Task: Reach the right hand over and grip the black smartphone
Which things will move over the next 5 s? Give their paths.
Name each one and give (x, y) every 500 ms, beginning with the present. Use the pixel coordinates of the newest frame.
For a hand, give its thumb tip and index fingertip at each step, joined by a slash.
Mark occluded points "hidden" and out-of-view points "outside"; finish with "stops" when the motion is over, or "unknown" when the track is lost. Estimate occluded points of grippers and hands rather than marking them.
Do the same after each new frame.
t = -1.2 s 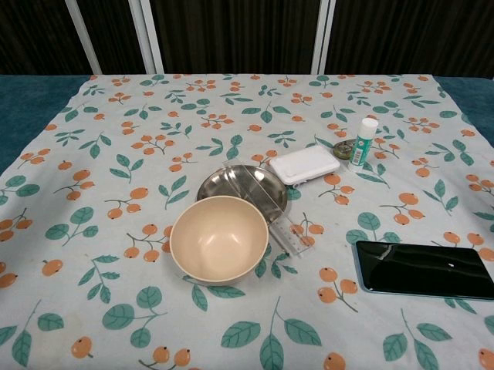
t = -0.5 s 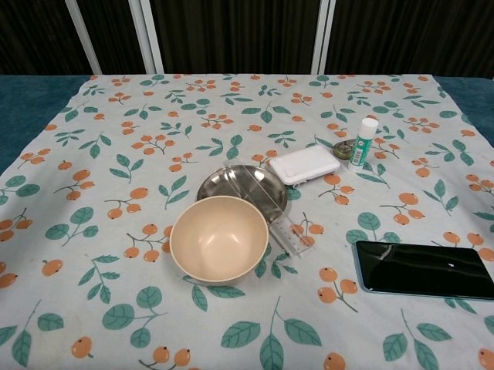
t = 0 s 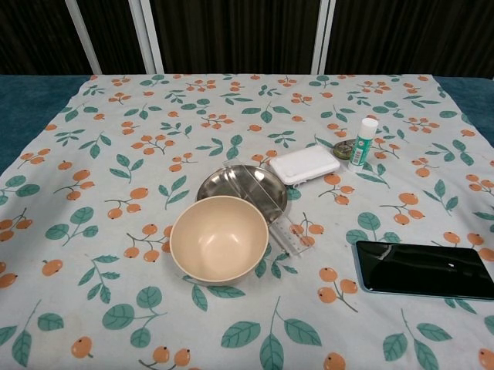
black smartphone: (424, 270) (424, 270) (424, 270) (424, 270) (424, 270) (423, 269) (421, 264) (422, 254) (425, 230) (438, 138) (469, 14)
right robot hand: outside outside (468, 312)/(404, 211) (434, 301)/(384, 210) (433, 298)/(390, 223) (429, 301)/(390, 229) (421, 293)/(394, 235) (423, 284)/(394, 225) (426, 260)/(396, 200) (437, 174)/(411, 112) (451, 71)/(444, 2)

